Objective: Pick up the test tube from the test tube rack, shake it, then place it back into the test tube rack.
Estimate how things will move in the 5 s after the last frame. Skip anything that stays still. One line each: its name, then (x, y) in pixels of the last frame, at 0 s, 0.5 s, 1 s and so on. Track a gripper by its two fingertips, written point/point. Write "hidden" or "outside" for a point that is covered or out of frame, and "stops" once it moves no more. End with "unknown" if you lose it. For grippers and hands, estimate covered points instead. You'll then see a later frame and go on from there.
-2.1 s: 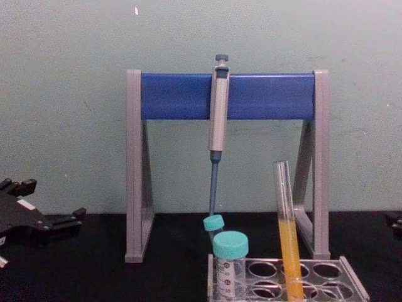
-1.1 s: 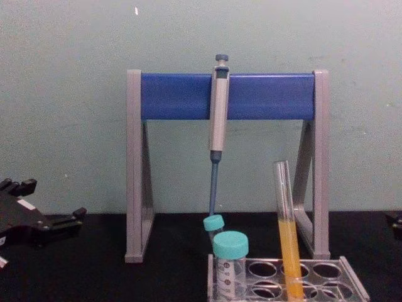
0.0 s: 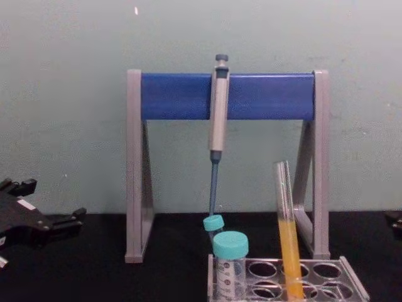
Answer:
robot's right gripper: (391, 216)/outside (381, 211)/outside (371, 213)/outside (349, 215)/(390, 197) (316, 225)/(357, 206) (287, 230)/(328, 211) (269, 233)/(309, 215) (262, 235)/(303, 218) (255, 233)/(295, 215) (255, 233)/(295, 215) (259, 230)/(291, 216)

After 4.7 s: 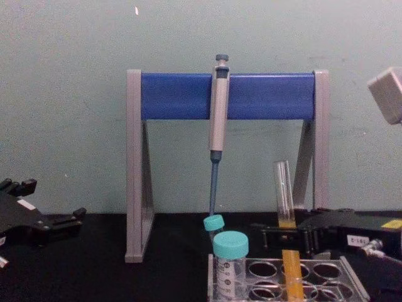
glass test tube with orange liquid: (288, 235) (288, 235) (289, 235) (290, 234) (292, 232) (296, 225) (296, 207) (297, 185) (300, 169) (299, 164) (297, 164)
robot's right gripper: (255, 232)/(295, 215) (263, 228)/(287, 218) (272, 225)/(282, 221) (271, 225)/(281, 220) (273, 223)/(282, 218) (276, 212)/(286, 207) (277, 194)/(286, 189) (277, 172)/(286, 167) (282, 152)/(292, 146) (282, 153)/(292, 147) (268, 150)/(278, 146)

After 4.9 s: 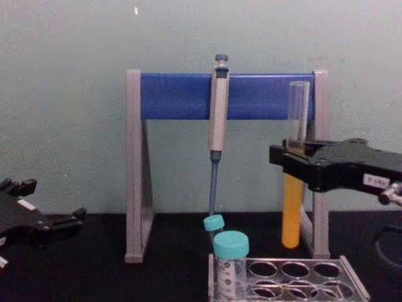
glass test tube with orange liquid: (295, 165) (308, 161) (321, 156) (334, 152) (298, 151) (273, 149) (302, 149) (322, 152) (297, 154) (274, 143) (301, 141)
robot's right gripper: (275, 152)/(285, 147) (269, 139)/(279, 135) (305, 135)/(314, 131) (314, 139)/(323, 135) (272, 143)/(281, 138) (252, 135)/(262, 130) (285, 138)/(294, 134) (312, 139)/(322, 134) (274, 145)/(284, 140) (250, 129)/(260, 124) (286, 129)/(295, 125)

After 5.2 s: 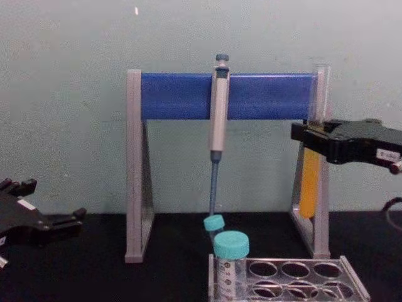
glass test tube with orange liquid: (315, 141) (317, 150) (311, 155) (316, 155) (331, 162) (344, 170) (349, 179) (346, 187) (341, 193) (338, 198) (337, 209)
robot's right gripper: (296, 129)/(305, 125) (295, 139)/(304, 135) (291, 142)/(300, 137) (295, 141)/(304, 136) (310, 145)/(318, 140) (323, 157)/(332, 151) (328, 164)/(337, 159) (325, 175)/(333, 169) (322, 177)/(330, 172) (317, 185)/(325, 179) (316, 196)/(324, 190)

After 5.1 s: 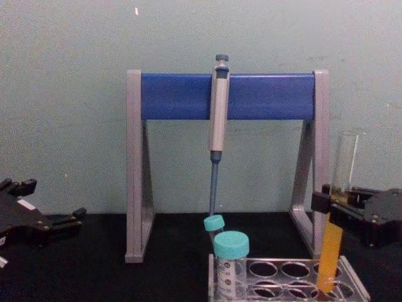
glass test tube with orange liquid: (337, 211) (336, 221) (335, 230) (335, 234) (335, 238) (336, 240) (334, 237) (327, 236) stops
robot's right gripper: (315, 198)/(323, 192) (315, 208)/(323, 201) (313, 218)/(321, 212) (314, 223)/(321, 216) (314, 227)/(321, 221) (314, 230)/(321, 223) (308, 232)/(323, 219) (301, 238)/(331, 213) (307, 220)/(339, 196) (329, 177)/(367, 157) (365, 180)/outside

